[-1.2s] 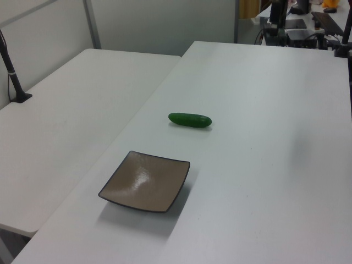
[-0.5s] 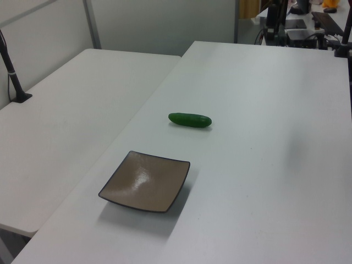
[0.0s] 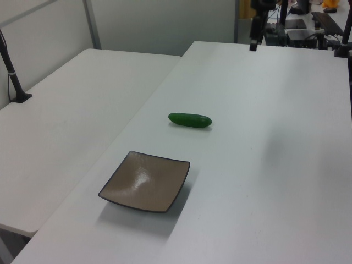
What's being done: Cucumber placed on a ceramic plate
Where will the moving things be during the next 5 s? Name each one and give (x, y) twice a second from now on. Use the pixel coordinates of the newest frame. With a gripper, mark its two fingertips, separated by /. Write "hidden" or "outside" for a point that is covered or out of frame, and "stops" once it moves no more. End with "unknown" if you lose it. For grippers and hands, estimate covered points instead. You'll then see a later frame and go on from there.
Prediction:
green cucumber: (190, 120) (190, 120) (190, 120) (190, 120) (190, 120) (190, 120) (190, 119) (188, 108) (187, 89) (186, 93) (178, 119)
gripper: (256, 43)/(251, 52) (236, 61)/(230, 70) (217, 81)/(211, 91) (205, 97)/(198, 107) (198, 106)/(191, 117) (197, 111)/(190, 124) (195, 117)/(191, 125) (193, 116)/(190, 122) (193, 84)/(189, 90) (191, 87)/(188, 92) (185, 123)/(181, 129)

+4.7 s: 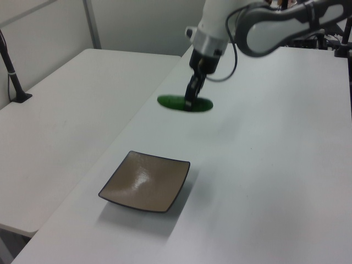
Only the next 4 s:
green cucumber: (185, 103) (173, 131) (163, 148) (156, 162) (150, 177) (151, 178) (151, 177) (150, 180) (151, 177)
gripper: (190, 102)/(186, 107) (178, 133)/(174, 140) (167, 148)/(162, 155) (160, 163)/(155, 170) (160, 164)/(153, 176) (159, 133)/(148, 145) (191, 73)/(177, 82) (242, 46)/(227, 54) (271, 36)/(258, 46)

